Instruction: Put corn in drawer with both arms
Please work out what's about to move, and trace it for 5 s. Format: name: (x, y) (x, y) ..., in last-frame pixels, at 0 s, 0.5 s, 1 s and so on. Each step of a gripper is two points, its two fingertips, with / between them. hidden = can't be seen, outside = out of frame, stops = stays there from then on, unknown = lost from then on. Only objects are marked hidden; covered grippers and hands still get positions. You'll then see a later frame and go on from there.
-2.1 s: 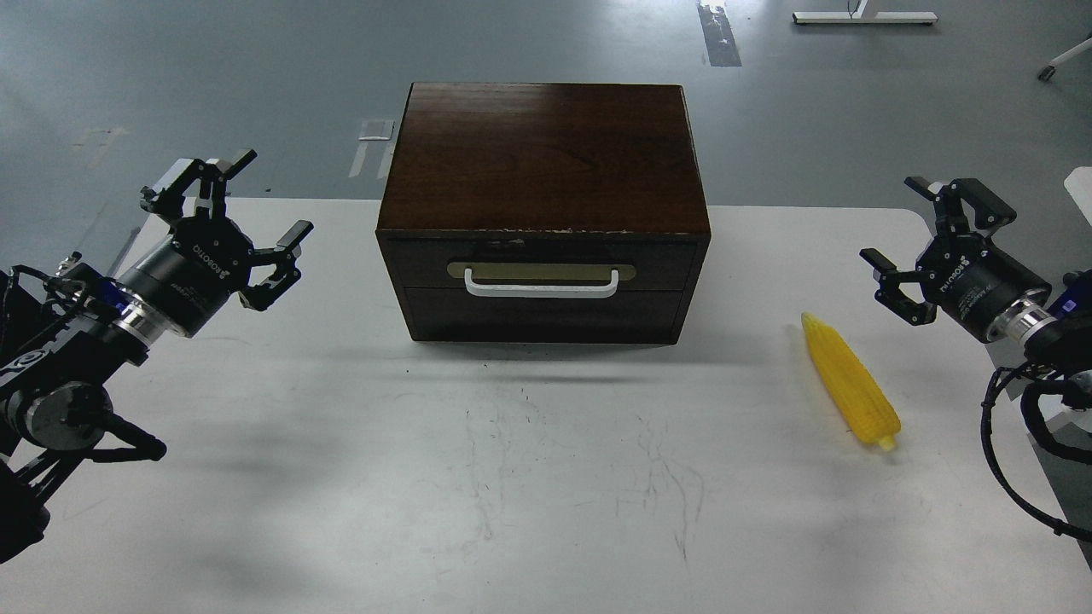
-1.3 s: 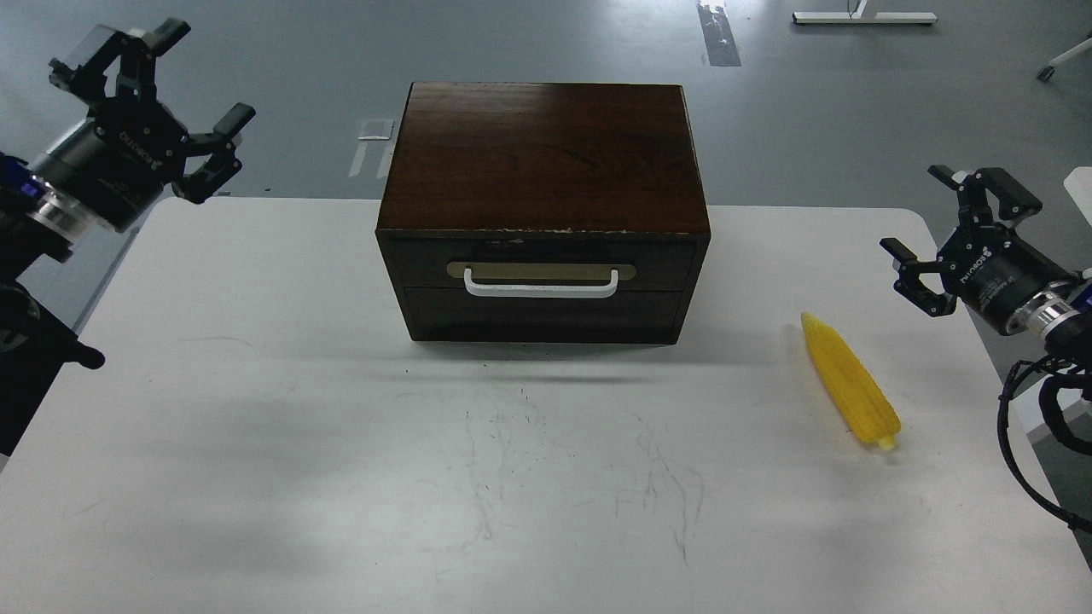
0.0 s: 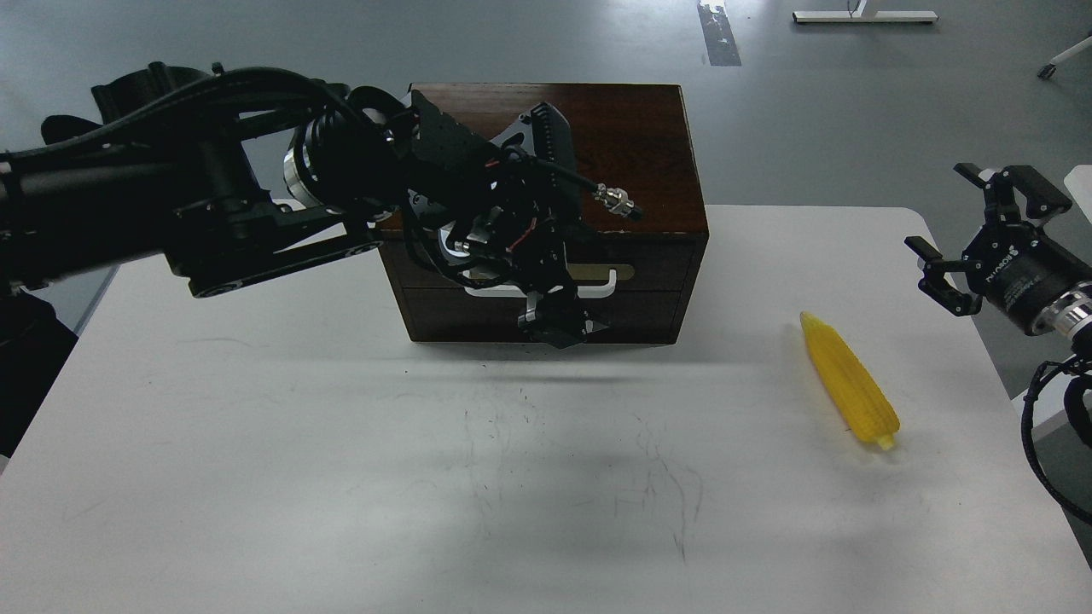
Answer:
dark wooden drawer with white handle: (543, 264) (543, 264) (543, 264) (543, 264) (543, 271) (543, 281) (543, 304) stops
robot's left gripper: (600, 315)/(589, 236) (571, 335)/(565, 258) (563, 340)/(556, 265) (559, 348)/(550, 274) (551, 362)/(545, 289) (566, 399)/(566, 322) (568, 436)/(575, 354) (573, 434)/(581, 351) (659, 377)/(643, 292) (484, 2)/(494, 91) (292, 49)/(343, 128)

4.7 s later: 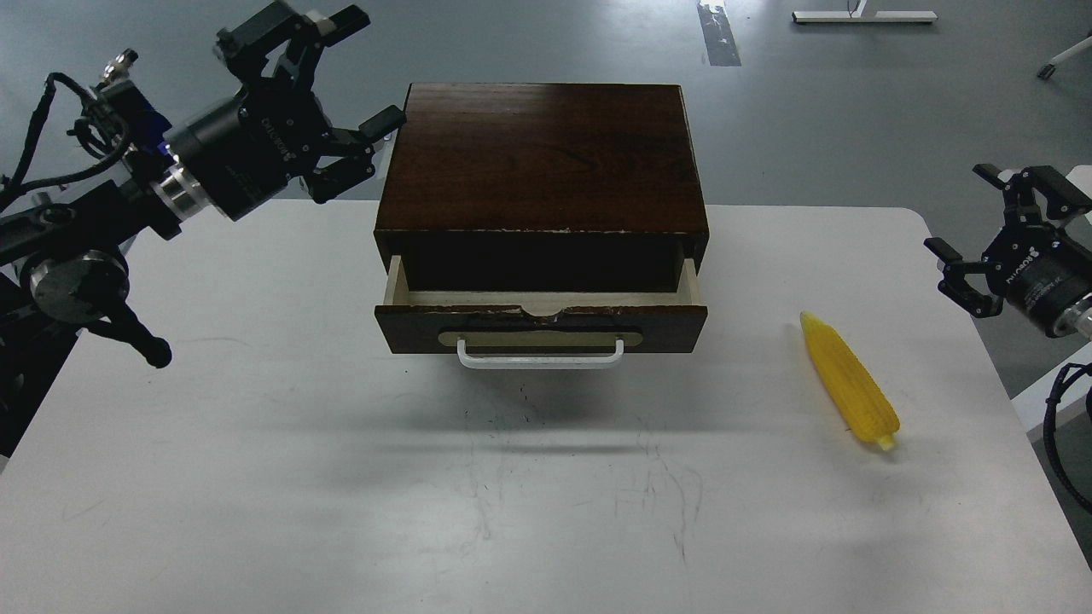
yellow corn cob: (851, 380) (851, 380) (851, 380) (851, 380) (854, 379) (847, 347) (779, 213) (644, 180) (557, 252) (545, 277) (555, 280)
robot's left gripper: (357, 1)/(398, 93) (283, 75)/(334, 149) (289, 77)/(341, 151) (288, 72)/(340, 147) (287, 71)/(339, 146) (288, 71)/(340, 146) (286, 67)/(339, 142) (279, 60)/(334, 136) (271, 57)/(326, 133) (264, 53)/(320, 130) (262, 53)/(317, 130)
robot's right gripper: (985, 165)/(934, 233) (964, 170)/(943, 239) (870, 278)/(917, 293) (849, 381)/(900, 376) (839, 387)/(884, 381) (852, 389)/(861, 388) (818, 207)/(828, 204) (640, 197)/(648, 186) (580, 274)/(581, 259) (575, 299)/(575, 269) (587, 307)/(587, 259)

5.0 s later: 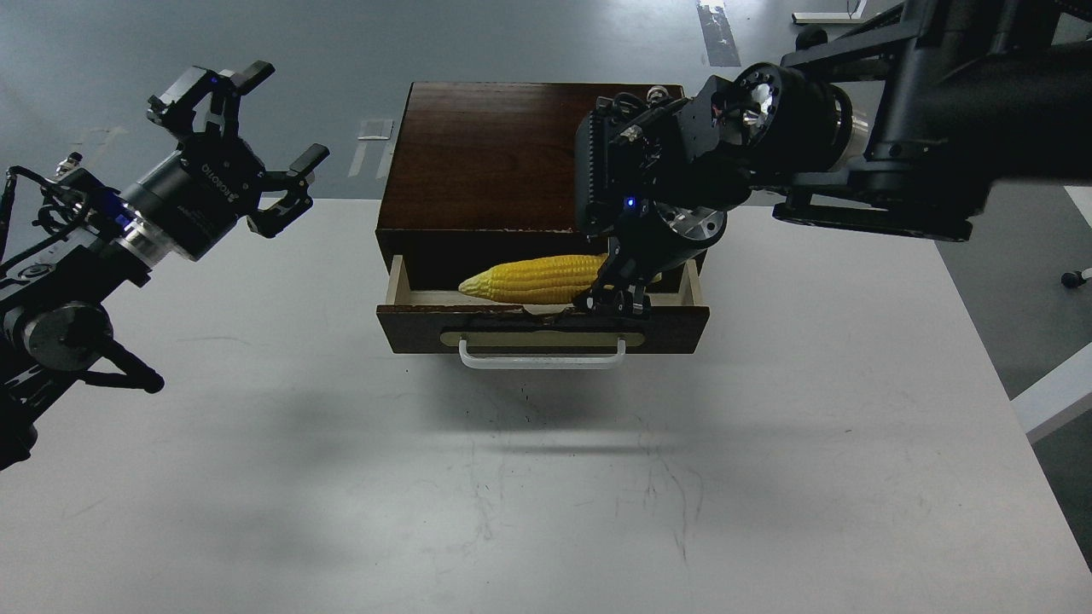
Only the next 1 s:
robot's right gripper: (587, 307)/(587, 259) (570, 299)/(570, 237) (507, 156)/(548, 93)

